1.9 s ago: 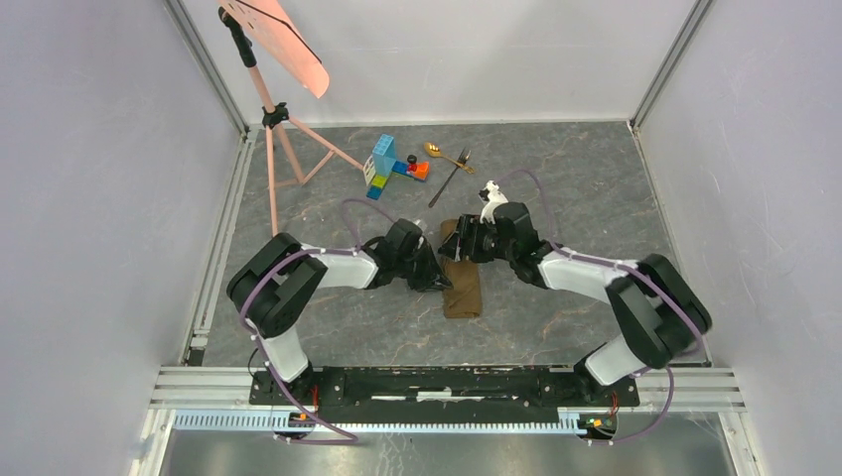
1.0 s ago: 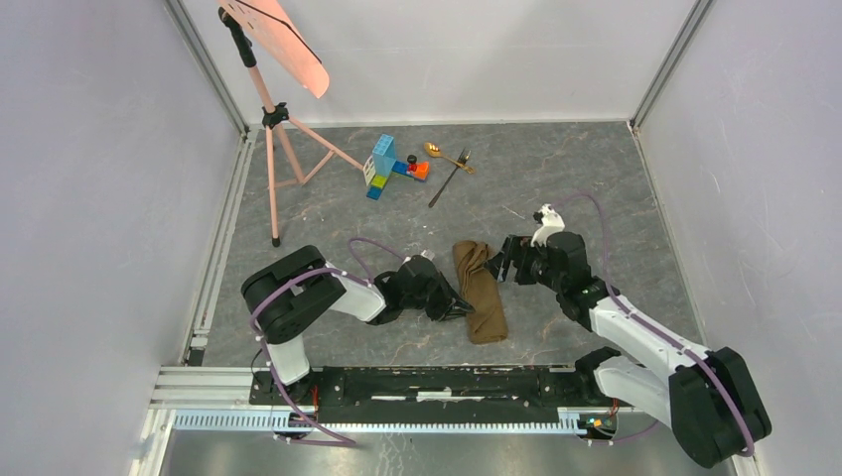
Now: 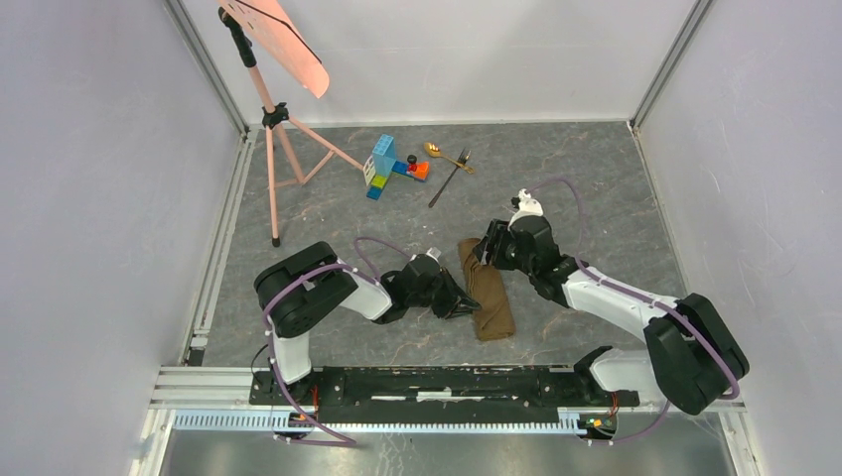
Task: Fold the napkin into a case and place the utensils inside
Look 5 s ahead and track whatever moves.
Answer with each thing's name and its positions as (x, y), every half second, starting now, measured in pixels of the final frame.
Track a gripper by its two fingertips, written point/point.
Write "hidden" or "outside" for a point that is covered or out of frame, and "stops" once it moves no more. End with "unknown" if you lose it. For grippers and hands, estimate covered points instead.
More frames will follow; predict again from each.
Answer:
robot's left gripper: (479, 307)/(479, 307) (480, 307)/(481, 307) (482, 308)/(482, 308) (481, 309)/(483, 307) (440, 299)/(461, 286) (447, 249)/(456, 249) (456, 247)/(464, 250) (457, 245)/(465, 248) (461, 245)/(461, 245) stops
robot's right gripper: (475, 249)/(492, 250) (474, 251)/(491, 251) (477, 250)/(493, 250) (483, 252)/(484, 252) (472, 247)/(472, 247) (477, 248)/(477, 248) (477, 249)/(477, 249) (477, 249)/(477, 249) (475, 250)/(475, 250) (467, 253)/(467, 253) (464, 247)/(470, 246)

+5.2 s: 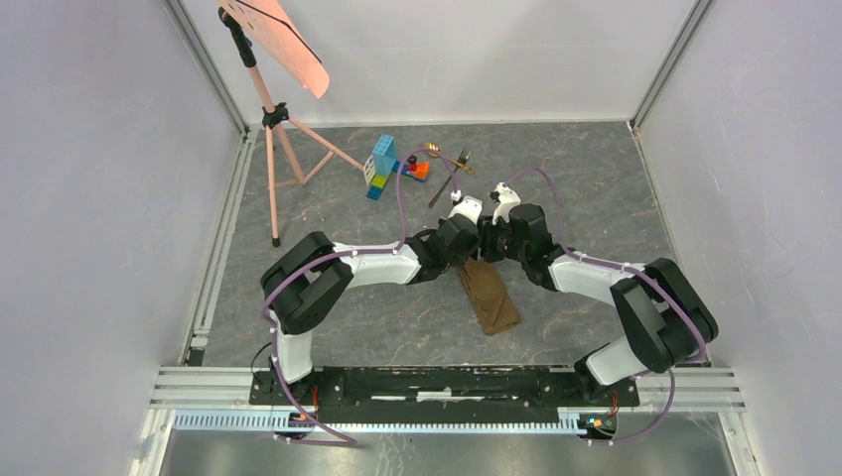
brown napkin: (488, 285) (488, 285) (487, 285) (484, 283) (483, 281) (481, 281) (478, 280) (474, 279) stops
robot's left gripper: (457, 245)/(457, 245) (458, 245)/(458, 245) (454, 246)/(454, 246) (451, 244)/(451, 244) (450, 245)/(450, 245) (448, 245)/(448, 245) (444, 246)/(444, 246) stops
robot's right gripper: (463, 247)/(470, 245) (461, 252)/(468, 251) (464, 255)/(464, 255) (455, 253)/(461, 252) (457, 249)/(464, 246) (449, 251)/(449, 251) (458, 242)/(467, 239) (448, 252)/(449, 251) (455, 245)/(459, 244) (438, 252)/(439, 252) (450, 246)/(453, 245)

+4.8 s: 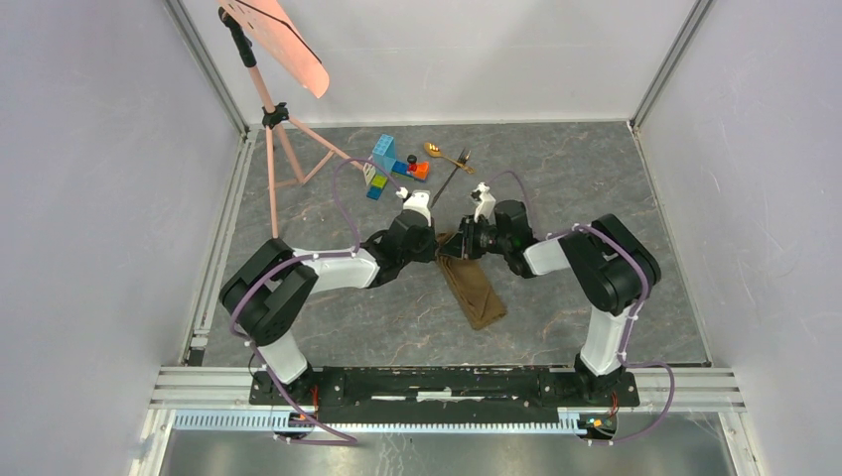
robot's left gripper: (438, 244)/(438, 244) (442, 245)/(442, 245) (437, 247)/(437, 247) (439, 248)/(439, 248) (426, 252)/(436, 253) (416, 257)/(424, 254) (435, 258)/(436, 257) (424, 261)/(429, 259) (430, 253)/(434, 252) (428, 261)/(433, 259) (423, 253)/(427, 251)

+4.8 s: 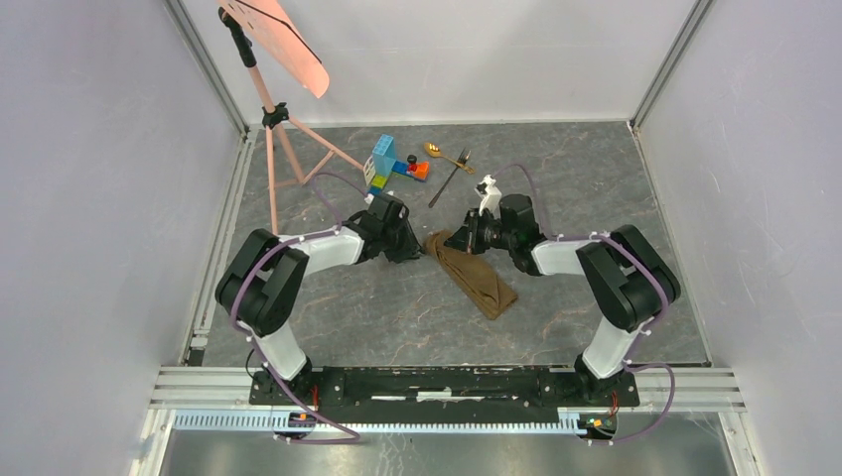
brown napkin: (471, 275) (467, 276) (469, 277) (471, 278) (471, 279) (471, 279) (471, 280) (472, 279) (446, 284) (431, 299) (441, 299)
robot's left gripper: (420, 255)/(424, 253) (425, 252)/(429, 250) (423, 258)/(428, 256) (438, 244)/(440, 243) (440, 244)/(441, 243) (429, 241)/(439, 237) (387, 247)/(401, 242) (380, 254)/(394, 250) (377, 252)/(391, 247) (372, 246)/(387, 241) (381, 250)/(396, 245)
robot's right gripper: (445, 243)/(445, 243) (431, 252)/(431, 252) (444, 247)/(448, 245) (465, 282)/(466, 282) (472, 291)/(477, 289) (464, 292)/(482, 277) (452, 281)/(467, 266) (453, 286)/(466, 271) (459, 276)/(459, 276) (417, 304)/(417, 304) (440, 293)/(440, 293)

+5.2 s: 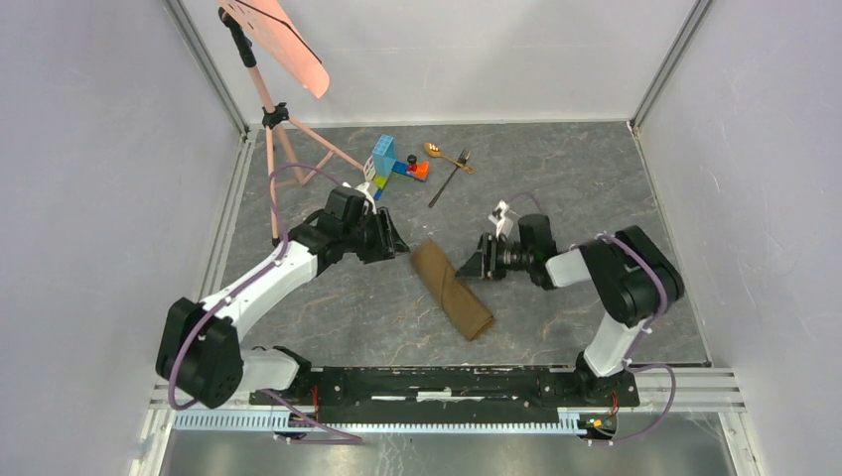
brown napkin: (451, 289) (453, 289) (453, 285) (455, 278) (451, 248) (446, 231) (445, 226) (421, 229) (361, 262) (354, 265) (349, 268)
robot's left gripper: (395, 254)/(409, 250) (436, 250)/(444, 246) (434, 247)/(444, 243) (430, 238)/(443, 233) (421, 234)/(435, 230) (407, 235)/(423, 231) (404, 239)/(421, 237) (401, 240)/(418, 238) (362, 240)/(385, 234) (352, 238)/(378, 229) (354, 239)/(381, 231)
robot's right gripper: (456, 274)/(464, 275) (458, 296)/(465, 291) (481, 302)/(489, 297) (457, 327)/(466, 320) (471, 261)/(488, 256) (471, 250)/(488, 259) (466, 224)/(480, 229) (449, 226)/(452, 226) (379, 270)/(389, 272) (418, 261)/(434, 258) (392, 264)/(396, 263)

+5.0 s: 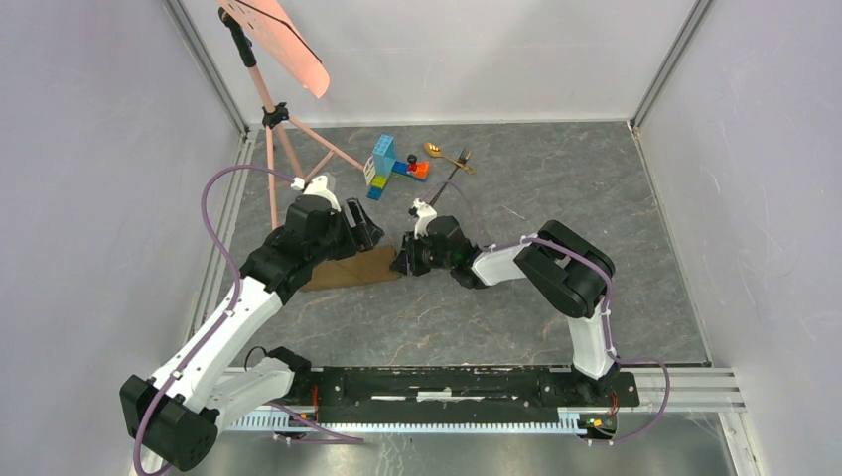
gold spoon: (449, 158) (449, 158) (449, 158) (448, 159) (446, 160) (455, 182) (429, 208) (430, 217) (430, 250) (432, 264) (432, 273)
robot's left gripper: (354, 239)/(381, 231) (351, 233)/(379, 225) (362, 236)/(389, 231) (367, 240)/(395, 235) (370, 236)/(398, 231) (379, 236)/(406, 231) (421, 243)/(440, 239) (444, 256)/(444, 256) (425, 293)/(425, 293) (421, 307)/(421, 307) (422, 313)/(422, 313)
robot's right gripper: (392, 266)/(395, 265) (397, 226)/(418, 214) (447, 151)/(465, 145) (440, 155)/(455, 145) (448, 161)/(449, 161) (454, 182)/(454, 182) (431, 211)/(431, 211) (436, 223)/(437, 223) (442, 235)/(456, 205) (441, 257)/(442, 238) (443, 252)/(443, 237)

